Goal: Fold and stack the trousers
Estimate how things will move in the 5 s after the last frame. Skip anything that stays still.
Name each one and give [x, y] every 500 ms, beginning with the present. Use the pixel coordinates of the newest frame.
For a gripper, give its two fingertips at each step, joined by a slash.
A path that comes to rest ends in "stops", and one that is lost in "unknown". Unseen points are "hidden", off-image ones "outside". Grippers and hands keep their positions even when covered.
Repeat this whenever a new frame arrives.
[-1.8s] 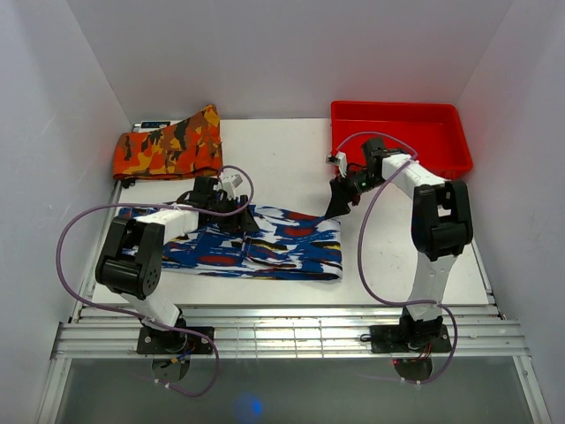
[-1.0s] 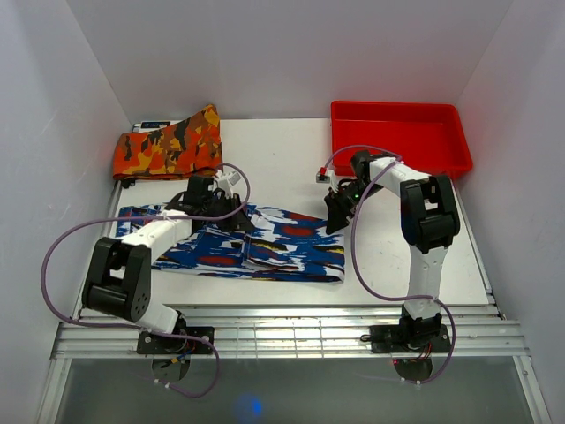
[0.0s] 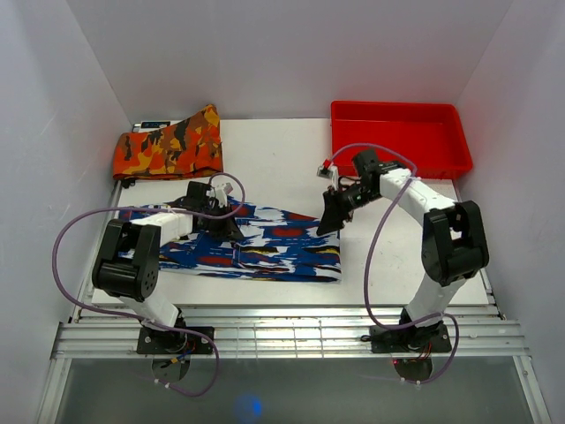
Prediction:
blue patterned trousers: [231, 241] [232, 240] [242, 237] [244, 237] [244, 237] [245, 236] [279, 228] [287, 224] [276, 224] [266, 228] [259, 232]
robot's left gripper: [242, 238]/[243, 238] [242, 236]/[243, 236] [237, 224]/[247, 223] [165, 213]/[181, 207] [129, 237]/[141, 226] [138, 245]/[150, 235] [145, 244]/[158, 238] [175, 236]/[186, 233] [193, 236]/[193, 236] [202, 238]/[202, 238] [205, 239]/[205, 239]
robot's right gripper: [316, 233]/[320, 228] [319, 260]/[325, 263] [343, 245]/[351, 244] [364, 226]/[378, 226] [351, 232]/[357, 234] [352, 240]/[353, 240] [381, 213]/[381, 213] [382, 192]/[382, 192] [325, 180]/[325, 180] [265, 196]/[265, 196] [229, 218]/[230, 218]

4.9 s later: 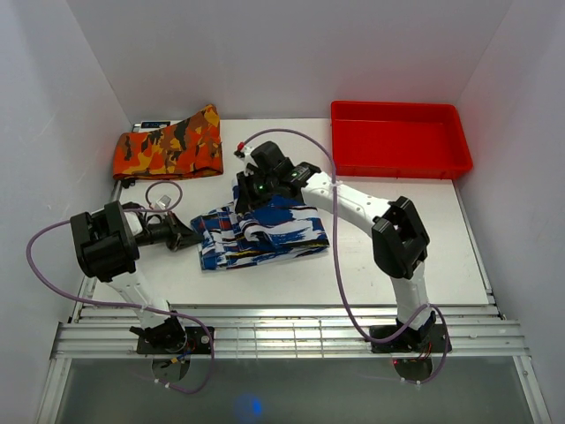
blue patterned trousers: [260, 231] [258, 231] [258, 231] [257, 231] [257, 231] [257, 231] [259, 231] [260, 224] [260, 219] stops
robot's left gripper: [204, 238]/[204, 238] [206, 240]/[206, 240] [206, 241]/[206, 241] [206, 241]/[206, 241] [197, 239]/[201, 233] [174, 189]/[181, 189] [225, 249]/[229, 246] [218, 214]/[225, 210] [201, 193]/[214, 192] [216, 215]/[221, 211] [218, 240]/[220, 232]
robot's right gripper: [236, 210]/[237, 210] [220, 231]/[220, 231] [212, 237]/[212, 237] [205, 237]/[205, 236] [187, 244]/[202, 237] [251, 182]/[262, 167] [282, 244]/[289, 239] [298, 236]/[309, 231] [310, 178]/[325, 157] [311, 215]/[325, 198] [291, 221]/[304, 213]

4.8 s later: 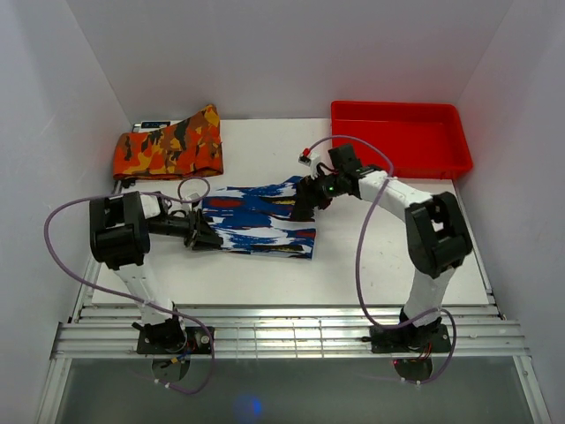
blue patterned trousers: [260, 219] [258, 216] [257, 213] [257, 213] [257, 214] [254, 219] [252, 224] [254, 229] [266, 219] [269, 172] [242, 112]
robot's left gripper: [220, 245]/[223, 241] [200, 221]/[209, 211] [183, 225]/[195, 212] [180, 232]/[188, 213] [186, 245]/[191, 223] [198, 245]/[202, 223] [204, 247]/[208, 223] [210, 233]/[211, 225] [225, 205]/[227, 201] [249, 135]/[253, 135] [223, 92]/[228, 91]
robot's right gripper: [291, 217]/[304, 207] [292, 208]/[307, 197] [220, 237]/[226, 210] [240, 254]/[241, 226] [237, 234]/[238, 233] [231, 240]/[232, 238] [226, 239]/[226, 237] [224, 244]/[224, 242] [250, 222]/[261, 202] [309, 190]/[327, 175] [314, 191]/[333, 175]

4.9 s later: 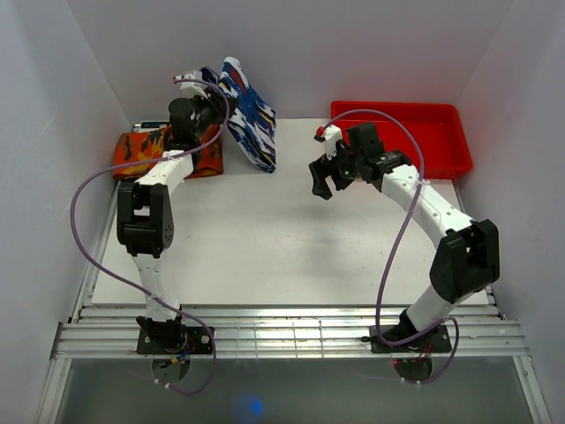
blue patterned trousers: [246, 115] [224, 102] [214, 97] [194, 112] [179, 130] [177, 139] [174, 142] stops
robot's left gripper: [232, 100]/[237, 100] [215, 80]/[219, 80] [206, 74]/[210, 74] [173, 93]/[177, 91] [140, 120]/[144, 118] [140, 141]/[145, 140] [117, 139]/[137, 133] [122, 124]/[133, 121] [143, 160]/[148, 157] [128, 158]/[149, 149] [178, 170]/[201, 172]
robot's right gripper: [313, 191]/[332, 176] [313, 186]/[332, 170] [312, 184]/[331, 168] [311, 184]/[329, 168] [311, 183]/[329, 167] [312, 185]/[330, 169] [312, 185]/[330, 169] [281, 167]/[295, 155] [212, 179]/[220, 172] [248, 178]/[263, 165] [346, 199]/[367, 186]

